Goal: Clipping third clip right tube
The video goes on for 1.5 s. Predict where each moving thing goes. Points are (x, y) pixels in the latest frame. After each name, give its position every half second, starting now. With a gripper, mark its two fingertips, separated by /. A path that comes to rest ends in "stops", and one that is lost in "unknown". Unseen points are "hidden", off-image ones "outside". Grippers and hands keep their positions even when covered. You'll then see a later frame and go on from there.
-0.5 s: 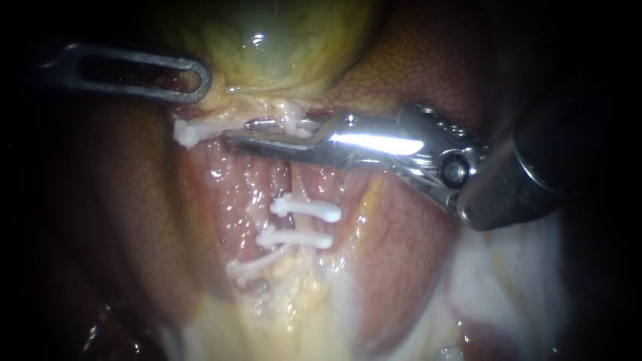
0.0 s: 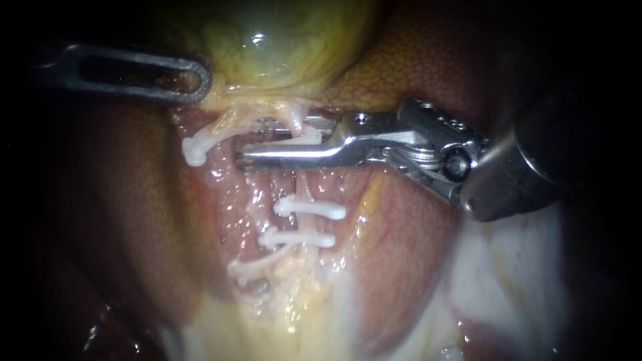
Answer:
white surgical clip: (286, 138) (293, 156) (293, 150) (292, 139)
right gripper: (237, 158)/(254, 124) (251, 188)/(249, 136) (249, 178)/(245, 134) (242, 158)/(241, 129)

